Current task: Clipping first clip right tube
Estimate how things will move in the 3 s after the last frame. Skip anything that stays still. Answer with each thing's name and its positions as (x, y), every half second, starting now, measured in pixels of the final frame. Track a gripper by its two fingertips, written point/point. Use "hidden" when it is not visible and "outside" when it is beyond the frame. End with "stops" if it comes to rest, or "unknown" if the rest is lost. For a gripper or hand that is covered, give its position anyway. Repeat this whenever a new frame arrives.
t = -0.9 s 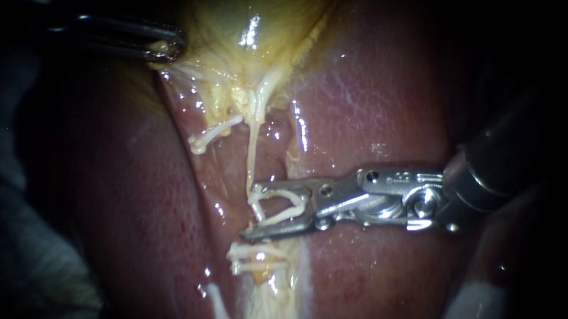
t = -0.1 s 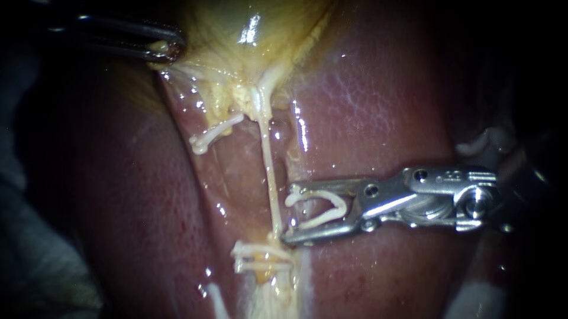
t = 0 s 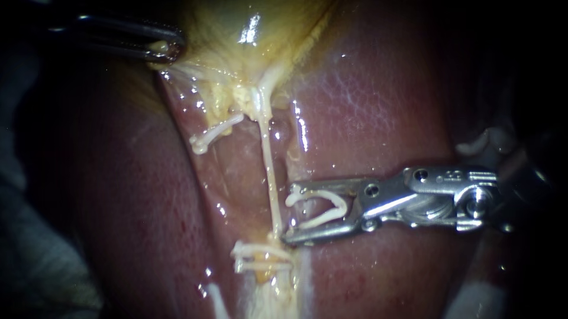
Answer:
white surgical clip: (318, 207) (315, 198) (300, 205) (283, 226) (272, 240) (269, 240) (269, 236)
right gripper: (290, 186)/(283, 239) (289, 178)/(281, 228) (274, 185)/(268, 235) (256, 207)/(255, 259) (241, 225)/(244, 274) (234, 231)/(236, 264) (233, 232)/(233, 248)

